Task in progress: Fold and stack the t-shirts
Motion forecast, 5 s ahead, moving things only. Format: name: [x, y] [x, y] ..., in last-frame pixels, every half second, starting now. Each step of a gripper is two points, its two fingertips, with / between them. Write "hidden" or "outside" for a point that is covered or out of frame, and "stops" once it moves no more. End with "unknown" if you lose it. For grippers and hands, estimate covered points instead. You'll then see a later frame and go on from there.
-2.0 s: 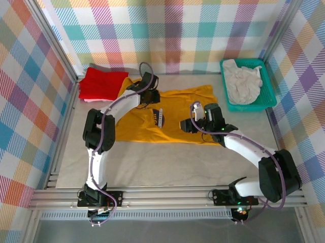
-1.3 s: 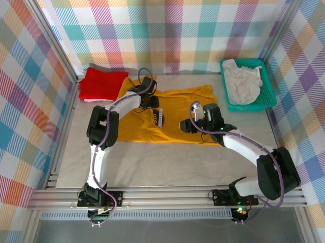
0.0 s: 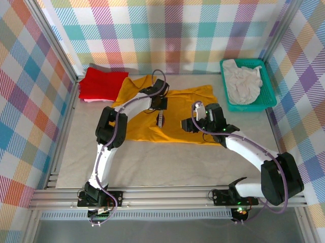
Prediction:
mustard yellow t-shirt: [165, 113] [166, 113] [166, 113] [165, 113] [165, 113] [165, 114] [164, 114] [164, 115] [164, 117] [164, 119] [164, 122]
robot's left gripper: [160, 107]/[160, 107] [153, 107]/[162, 108] [109, 127]/[118, 123] [109, 141]/[116, 135] [110, 134]/[111, 134] [110, 140]/[110, 140] [108, 139]/[108, 139] [105, 140]/[105, 140] [107, 144]/[107, 144] [106, 152]/[107, 152] [97, 138]/[103, 131]
robot's right gripper: [181, 122]/[188, 120] [182, 122]/[189, 120] [203, 122]/[208, 124] [199, 124]/[204, 127] [206, 128]/[213, 132] [220, 135]/[226, 141] [218, 140]/[222, 146] [221, 140]/[221, 140] [222, 146]/[222, 146] [223, 151]/[223, 151] [224, 133]/[230, 140]

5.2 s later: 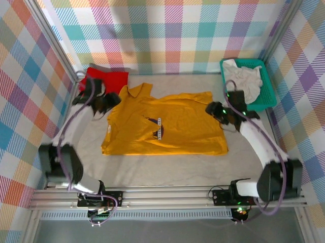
robot's left gripper: [110, 106]/[118, 101] [132, 89]/[139, 85] [132, 95]/[139, 90] [134, 97]/[140, 92] [132, 99]/[138, 94] [131, 100]/[136, 96] [132, 98]/[137, 94] [133, 97]/[136, 95] [134, 94]/[134, 94] [133, 92]/[133, 92] [131, 87]/[132, 87]
robot's right gripper: [208, 109]/[215, 114] [194, 96]/[201, 100] [192, 96]/[198, 100] [192, 99]/[198, 102] [192, 100]/[198, 104] [192, 102]/[198, 105] [192, 102]/[198, 105] [191, 102]/[198, 105] [191, 102]/[198, 105] [198, 99]/[204, 104] [202, 85]/[210, 88]

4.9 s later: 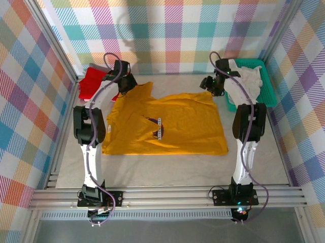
robot's left gripper: [132, 85]/[132, 85] [128, 87]/[128, 87] [125, 90]/[125, 90] [118, 89]/[118, 89] [114, 89]/[114, 89] [115, 98]/[116, 98] [116, 102]/[116, 102] [115, 102]/[115, 102] [115, 104]/[115, 104] [115, 110]/[115, 110] [114, 118]/[114, 118]
robot's right gripper: [203, 87]/[210, 91] [203, 89]/[211, 91] [206, 92]/[207, 92] [208, 84]/[208, 84] [208, 79]/[212, 80] [204, 87]/[212, 89] [205, 89]/[207, 90] [206, 84]/[206, 84] [207, 81]/[207, 81] [210, 87]/[210, 87] [213, 98]/[213, 98]

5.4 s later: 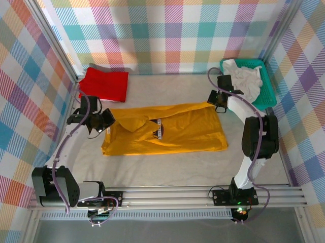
robot's left gripper: [112, 121]/[112, 121] [113, 127]/[113, 127] [113, 131]/[113, 131] [113, 132]/[113, 131] [115, 131]/[115, 131] [114, 131]/[114, 131] [106, 139]/[113, 134] [129, 139]/[136, 135] [135, 134]/[142, 131] [136, 133]/[141, 131] [133, 134]/[139, 133]
robot's right gripper: [215, 100]/[215, 100] [217, 107]/[217, 107] [218, 111]/[218, 111] [219, 115]/[221, 116] [213, 109]/[216, 110] [186, 109]/[189, 109] stops

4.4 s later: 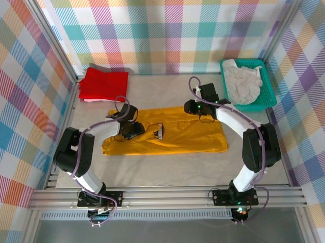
robot's left gripper: [136, 135]/[142, 132] [134, 133]/[139, 132] [131, 133]/[139, 133] [133, 134]/[137, 134] [134, 129]/[134, 129] [133, 128]/[135, 128] [136, 131]/[136, 131] [136, 124]/[136, 124] [132, 128]/[141, 129] [114, 142]/[124, 138] [120, 141]/[127, 138]

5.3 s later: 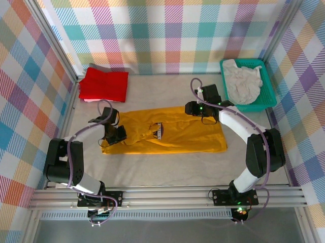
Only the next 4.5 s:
mustard yellow t-shirt: [164, 131] [164, 131] [164, 131] [164, 131] [164, 131] [164, 131] [164, 131] [165, 130] [169, 127] [171, 132]
robot's left gripper: [123, 139]/[124, 139] [122, 132]/[122, 132] [115, 137]/[120, 135] [137, 135]/[145, 135] [139, 136]/[140, 136] [138, 137]/[142, 137] [129, 132]/[134, 131] [125, 137]/[129, 135] [131, 126]/[133, 125] [147, 102]/[150, 101]
robot's right gripper: [186, 109]/[192, 110] [186, 110]/[192, 110] [186, 110]/[192, 110] [186, 110]/[192, 110] [186, 110]/[192, 111] [187, 110]/[193, 110] [188, 111]/[195, 112] [196, 116]/[197, 116] [201, 119]/[201, 119] [193, 150]/[193, 150]

